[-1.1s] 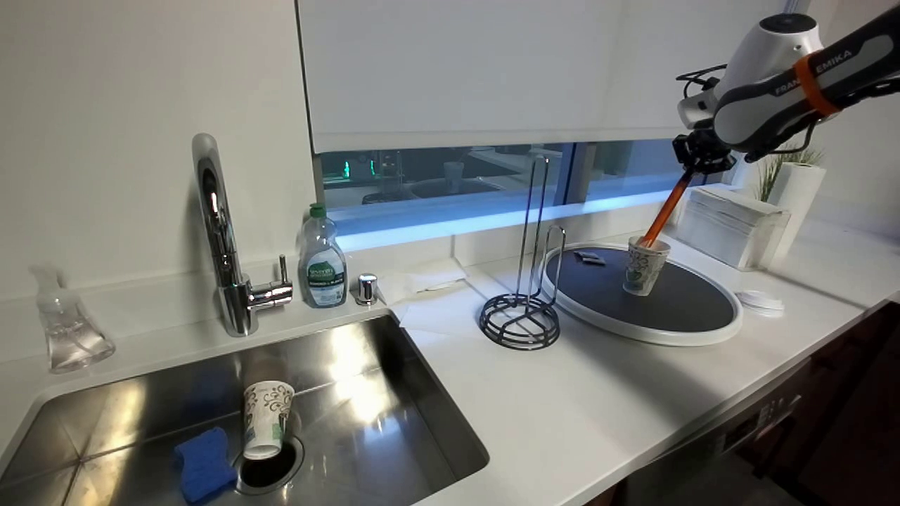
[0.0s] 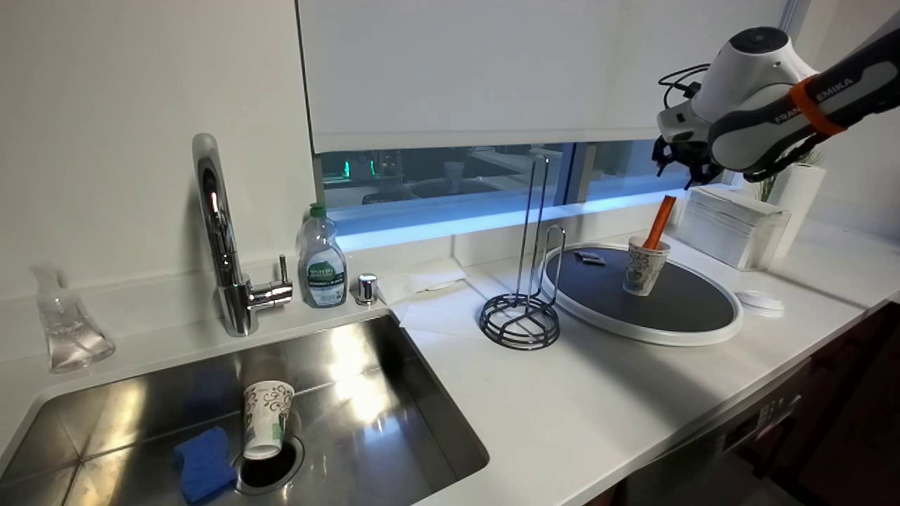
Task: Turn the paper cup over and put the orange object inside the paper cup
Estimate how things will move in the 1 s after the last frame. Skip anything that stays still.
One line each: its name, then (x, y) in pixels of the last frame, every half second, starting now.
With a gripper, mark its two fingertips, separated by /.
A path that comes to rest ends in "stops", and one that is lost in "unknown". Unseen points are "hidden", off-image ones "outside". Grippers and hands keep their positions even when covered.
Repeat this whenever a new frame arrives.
gripper: (661, 174)/(687, 186) (659, 171)/(694, 191) (688, 172)/(721, 191)

